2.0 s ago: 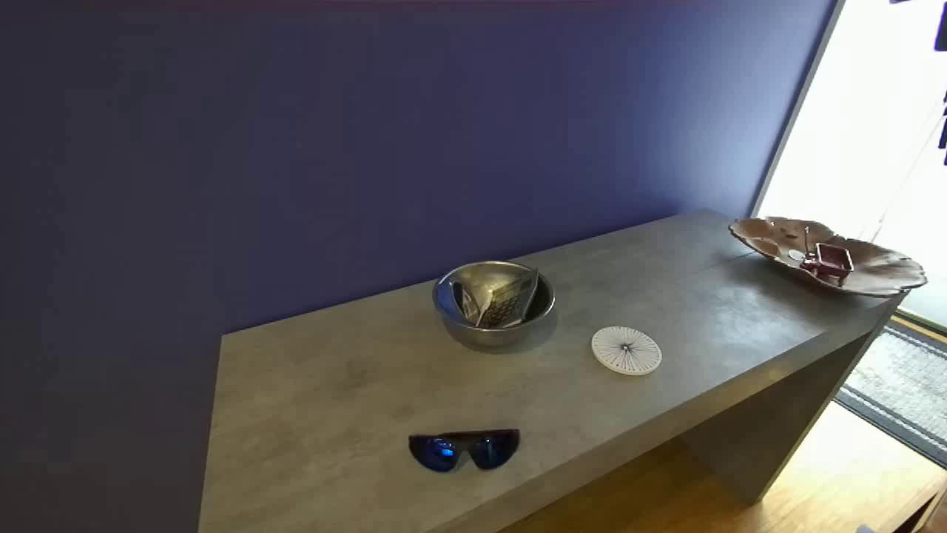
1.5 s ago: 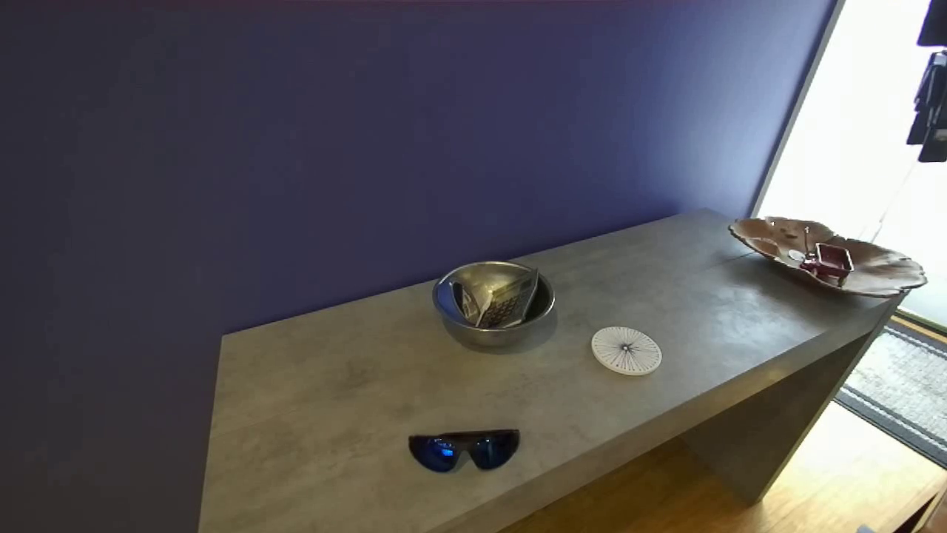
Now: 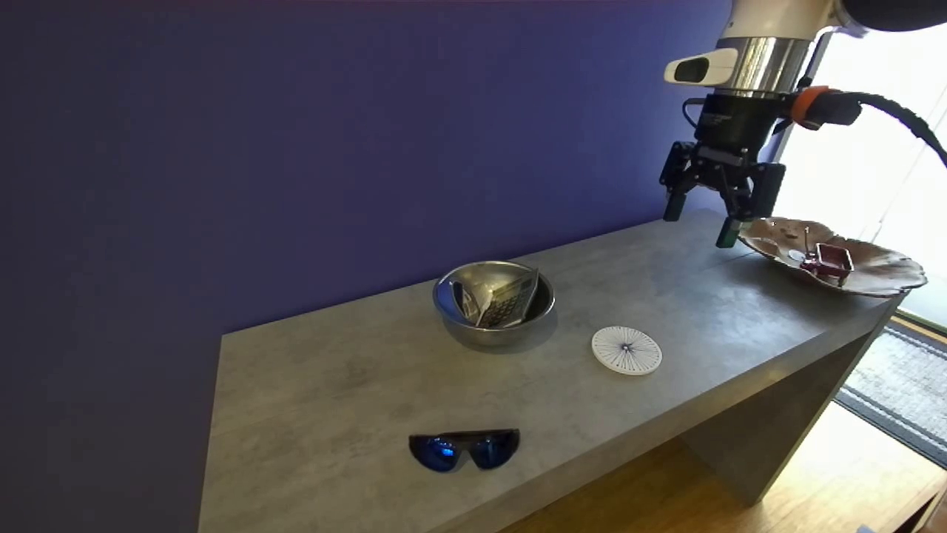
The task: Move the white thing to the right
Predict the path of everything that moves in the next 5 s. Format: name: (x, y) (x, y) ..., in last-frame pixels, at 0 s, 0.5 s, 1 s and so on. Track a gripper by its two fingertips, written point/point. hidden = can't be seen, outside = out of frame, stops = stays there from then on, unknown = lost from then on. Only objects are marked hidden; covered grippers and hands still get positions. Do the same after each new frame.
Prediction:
white round spoked disc: (626, 349) (626, 349) (626, 349) (626, 349) (626, 349) (626, 349) (626, 349) (626, 349) (626, 349) (629, 339) (632, 324)
gripper: (672, 220)/(720, 244) (663, 278)/(734, 300) (616, 313)/(683, 327) (587, 315)/(648, 335) (591, 362)/(655, 384) (596, 370)/(660, 391) (592, 362)/(654, 381) (589, 375)/(651, 392) (589, 368)/(650, 384) (589, 362)/(649, 376) (598, 338)/(653, 352)

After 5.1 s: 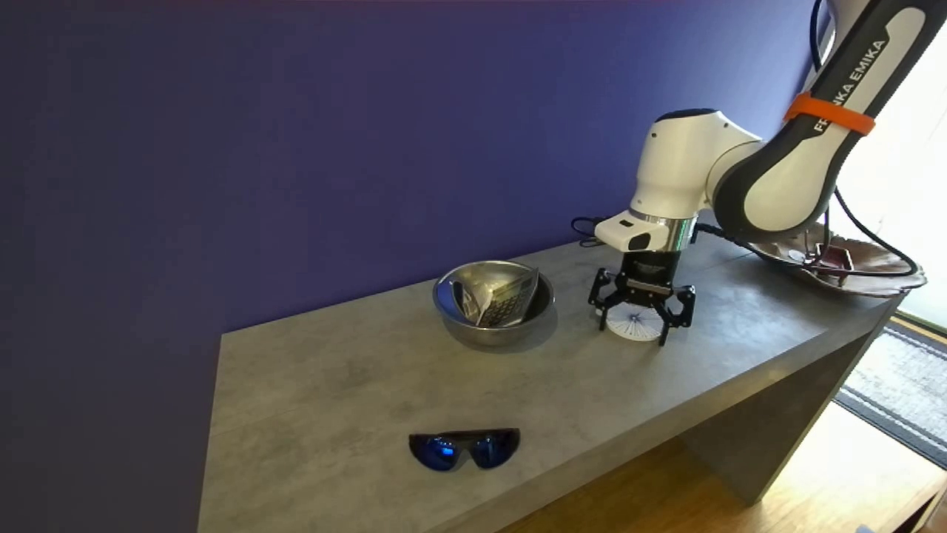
white round spoked disc: (633, 320) (646, 305) stops
gripper: (604, 328)/(658, 342) (623, 288)/(672, 301) (611, 322)/(668, 338) (647, 334)/(713, 366) (682, 342)/(753, 380) (670, 305)/(719, 343) (692, 288)/(721, 324) (719, 307)/(737, 344) (708, 299)/(711, 329) (714, 286)/(691, 304) (720, 288)/(685, 299)

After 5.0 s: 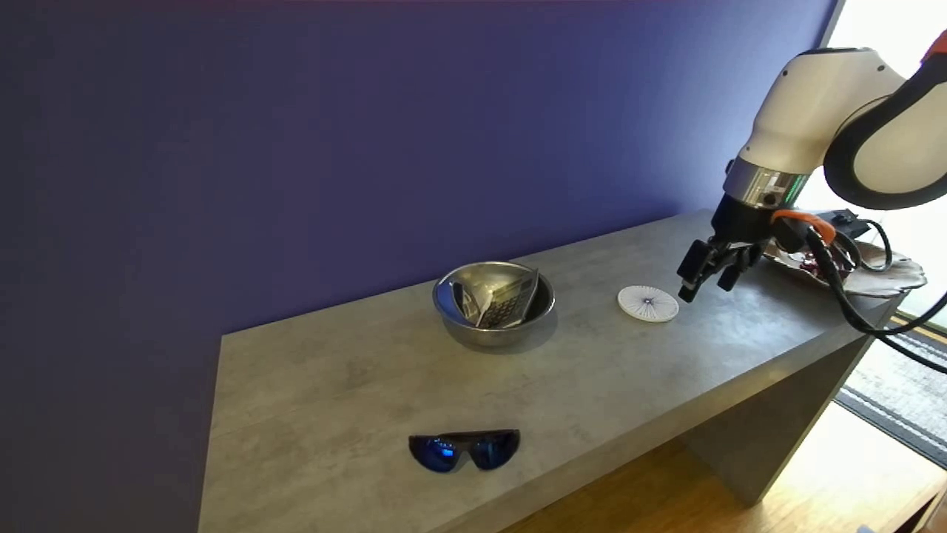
white round spoked disc: (648, 302) (648, 302) (648, 302) (648, 302) (648, 302) (648, 302) (649, 295) (649, 280) (651, 269) stops
gripper: (720, 288)/(685, 299) (712, 301)/(667, 310) (698, 303)/(650, 309) (700, 313)/(649, 315) (695, 318)/(647, 321) (691, 322)/(643, 324) (684, 309)/(638, 312) (675, 295)/(630, 297) (679, 269)/(636, 267) (671, 253)/(629, 248) (695, 280)/(647, 278)

